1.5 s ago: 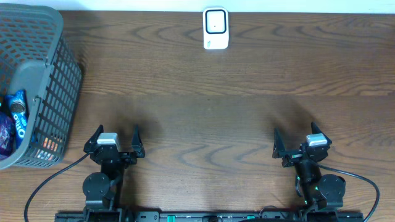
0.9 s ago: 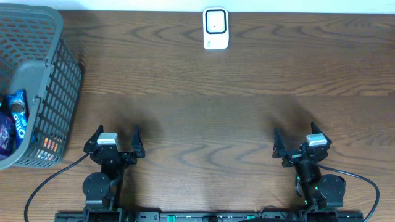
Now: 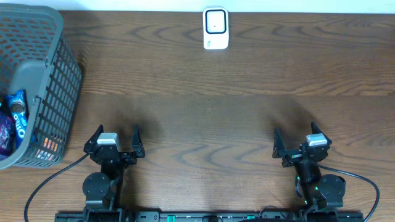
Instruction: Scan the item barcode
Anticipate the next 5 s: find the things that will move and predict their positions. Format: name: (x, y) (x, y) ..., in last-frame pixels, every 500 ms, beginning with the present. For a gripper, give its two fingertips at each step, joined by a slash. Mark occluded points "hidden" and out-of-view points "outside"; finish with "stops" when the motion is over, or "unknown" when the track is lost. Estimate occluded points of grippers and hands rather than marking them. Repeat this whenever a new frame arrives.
left gripper: (101, 125)/(136, 125) (101, 125)/(136, 125) (101, 125)/(136, 125) (83, 118)/(127, 120) (72, 124)/(122, 126) (80, 110)/(130, 116) (72, 61)/(125, 73) (38, 43)/(100, 47) (3, 34)/(49, 43) outside outside

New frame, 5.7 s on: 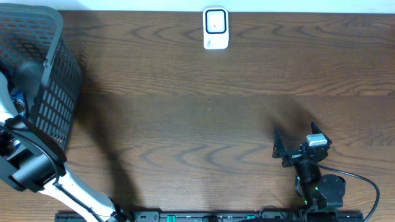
left gripper: outside outside outside (3, 31)/(28, 31) (96, 48)/(115, 52) (213, 69)/(225, 78) (206, 67)/(223, 77) (193, 57)/(215, 68) outside outside (0, 126)/(12, 117)

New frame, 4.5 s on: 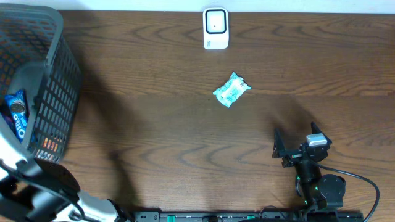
purple and red pack: (3, 134) (3, 134) (3, 134) (3, 134) hidden (112, 23) (184, 63) (178, 56) (178, 74) (179, 83) (180, 83)
left gripper: outside (0, 126)/(12, 117) (0, 126)/(10, 119) (0, 126)/(9, 120) outside (93, 32)/(118, 33) (170, 59)/(188, 63) (170, 56)/(186, 60) (168, 71)/(186, 75) (153, 66)/(180, 70) (154, 57)/(182, 61)

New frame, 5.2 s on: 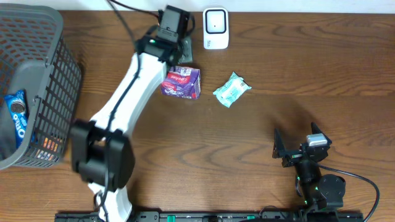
purple and red pack: (180, 83) (177, 98) (174, 113) (174, 114) (174, 114) (174, 112) (176, 103) (174, 91) (169, 83) stops
left gripper: (162, 57)/(187, 60) (158, 70)/(182, 73) (154, 83)/(177, 86) (163, 93)/(185, 98) (172, 102)/(193, 111) (180, 109)/(200, 120) (183, 103)/(202, 114) (181, 94)/(198, 104) (157, 71)/(182, 79) (83, 49)/(123, 55) (31, 72)/(61, 75)

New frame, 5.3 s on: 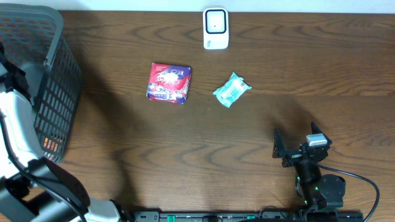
blue Oreo packet: hidden (20, 117) (20, 117) (15, 88) (10, 59) (69, 44) (169, 39) (192, 67) (201, 83) stops
left gripper: (0, 86)/(25, 86) (3, 117)/(26, 106) (12, 119)/(26, 114) (7, 93)/(19, 88) (2, 67)/(12, 62) (60, 52)/(71, 49) (160, 43)/(174, 46) (183, 65)/(198, 68) (163, 60)/(188, 65) (72, 45)/(112, 48) (0, 73)/(30, 68)

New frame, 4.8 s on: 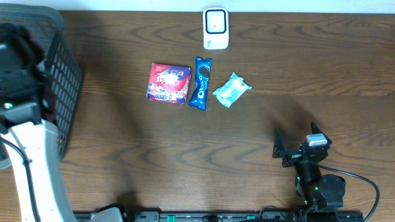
small orange and white packet: hidden (47, 149) (47, 149) (47, 149) (46, 149) (43, 133) (38, 95) (32, 58) (109, 59) (207, 69) hidden
left gripper: (0, 55)/(40, 55) (0, 99)/(15, 86) (0, 117)/(17, 104) (6, 143)/(30, 123) (24, 150)/(37, 134) (32, 139)/(41, 128) (26, 99)/(40, 97) (20, 60)/(39, 67) (99, 58)/(113, 67) (198, 65)/(207, 75) (216, 69)/(230, 82)

